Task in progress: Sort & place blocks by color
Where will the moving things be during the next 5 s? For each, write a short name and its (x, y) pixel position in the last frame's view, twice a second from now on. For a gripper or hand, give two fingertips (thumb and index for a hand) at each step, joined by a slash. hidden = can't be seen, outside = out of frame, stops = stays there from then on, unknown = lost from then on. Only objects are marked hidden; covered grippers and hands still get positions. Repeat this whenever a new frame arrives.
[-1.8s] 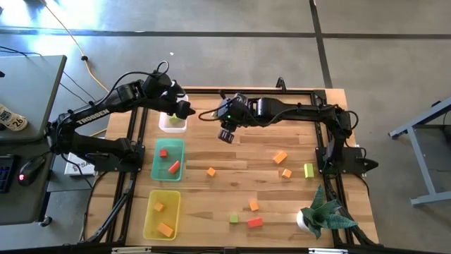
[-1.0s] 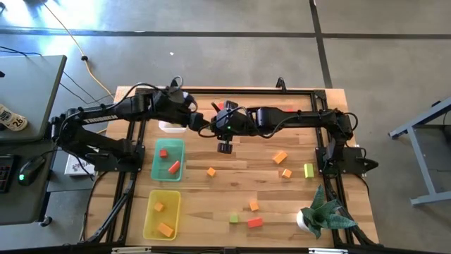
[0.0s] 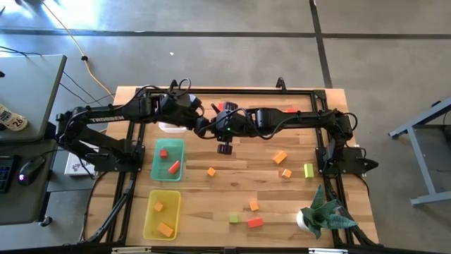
robot's left gripper: (212, 126)/(213, 126) (211, 124)/(212, 125) (201, 111)/(202, 112) (180, 102)/(182, 103) (177, 106)/(179, 107) (176, 105)/(178, 107) (175, 104)/(179, 108) (182, 95)/(186, 99) (186, 92)/(190, 97) stops
robot's right gripper: (214, 131)/(215, 125) (213, 128)/(215, 122) (214, 120)/(219, 108) (216, 112)/(222, 102) (216, 111)/(222, 101) (216, 110)/(222, 101) (226, 116)/(233, 108) (249, 106)/(256, 98) (264, 90)/(271, 83) (277, 81)/(284, 73) (283, 91)/(288, 83)

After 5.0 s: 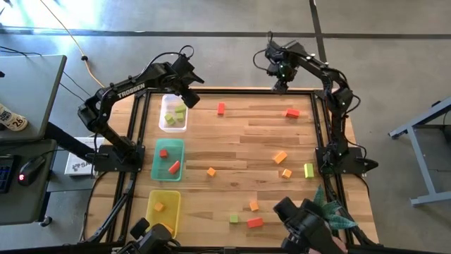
red arch block: (292, 113) (292, 113) (292, 113) (292, 113) (292, 113) (292, 113) (296, 114) (296, 114) (297, 115) (297, 115) (300, 129)
potted plant: (321, 216) (323, 218) (327, 220) (329, 221) (332, 222) stops
hand on the right: (314, 250)/(331, 235) (311, 243)/(319, 225) (305, 246)/(315, 230) (305, 248)/(315, 233) (305, 250)/(314, 236) (297, 252)/(303, 242) (307, 253)/(314, 246) (309, 253)/(317, 245) (311, 253)/(319, 247) (311, 253)/(319, 248) outside
robot's right gripper: (283, 91)/(288, 83) (287, 98)/(291, 89) (291, 106)/(294, 97) (291, 109)/(294, 101) (290, 108)/(293, 99) (276, 113)/(280, 105) (289, 120)/(291, 111) (292, 118)/(295, 110) (291, 119)/(295, 112) stops

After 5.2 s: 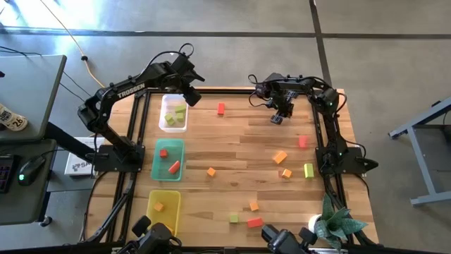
red arch block: (302, 142) (304, 179) stops
long orange block: (280, 157) (214, 212) (204, 218) stops
robot's right gripper: (290, 118)/(291, 117) (286, 119)/(287, 117) (268, 119)/(270, 117) (261, 136)/(263, 134) (261, 158)/(263, 156) (267, 173)/(268, 170) (265, 180)/(268, 178) (275, 175)/(282, 172) (283, 175)/(292, 169) (285, 178)/(293, 171) (287, 179)/(294, 172)

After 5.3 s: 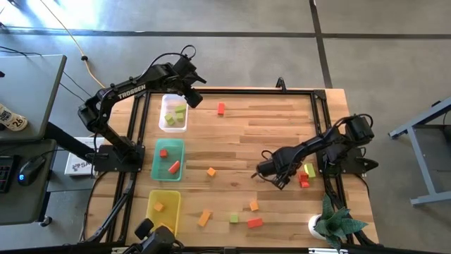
orange cube: hidden hidden hidden hidden (234, 113) (235, 102) (238, 89) stops
robot's left gripper: (190, 91)/(194, 95) (190, 91)/(194, 95) (192, 93)/(196, 97) (199, 103)/(202, 107) (210, 105)/(211, 110) (227, 100)/(227, 106) (235, 88)/(236, 95) (238, 84)/(239, 92) (238, 83)/(240, 94) (240, 83)/(242, 97) (241, 84)/(243, 93)
robot's right gripper: (287, 177)/(293, 169) (287, 176)/(290, 170) (276, 174)/(279, 171) (245, 149)/(248, 146) (234, 128)/(236, 125) (233, 106)/(234, 103) (237, 92)/(239, 91) stops

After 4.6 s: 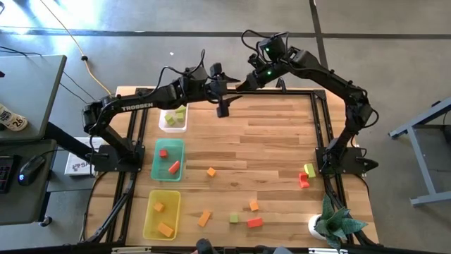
orange cube: (239, 86) (238, 87) (235, 92) (231, 99) hidden hidden hidden hidden hidden (167, 207) (167, 207)
robot's left gripper: (240, 81)/(242, 95) (242, 84)/(243, 93) (241, 86)/(241, 92) (224, 110)/(224, 115) (191, 143)/(190, 148) (168, 183)/(168, 189) (165, 203)/(165, 209) (164, 201)/(164, 211) (178, 185)/(178, 194) (186, 172)/(185, 181) (188, 171)/(187, 180)
robot's right gripper: (237, 91)/(239, 90) (237, 91)/(239, 91) (236, 91)/(239, 89) (238, 87)/(242, 84) (239, 83)/(244, 79) (241, 82)/(245, 76) (241, 82)/(245, 76) (244, 87)/(249, 81) (252, 111)/(256, 105) (250, 138)/(253, 130) (261, 175)/(261, 165)

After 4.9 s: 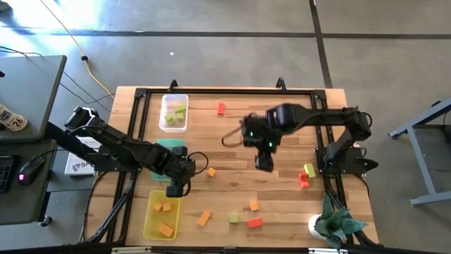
long red block: (255, 222) (255, 222) (255, 222) hidden hidden hidden hidden hidden hidden (224, 167) hidden
robot's left gripper: (188, 171)/(187, 180) (188, 171)/(187, 180) (188, 171)/(187, 180) (188, 171)/(187, 180) (188, 171)/(187, 180) (188, 171)/(187, 180) (188, 171)/(187, 180) (189, 170)/(188, 179) (198, 166)/(198, 175) (213, 163)/(214, 168) (214, 155)/(216, 159)
robot's right gripper: (258, 168)/(260, 158) (261, 191)/(260, 178) (257, 219)/(254, 205) (260, 228)/(257, 215) (259, 228)/(256, 216) (261, 226)/(259, 214) (260, 224)/(260, 219) (251, 219)/(251, 214) (243, 191)/(242, 187) (239, 171)/(238, 167) (233, 156)/(232, 152)

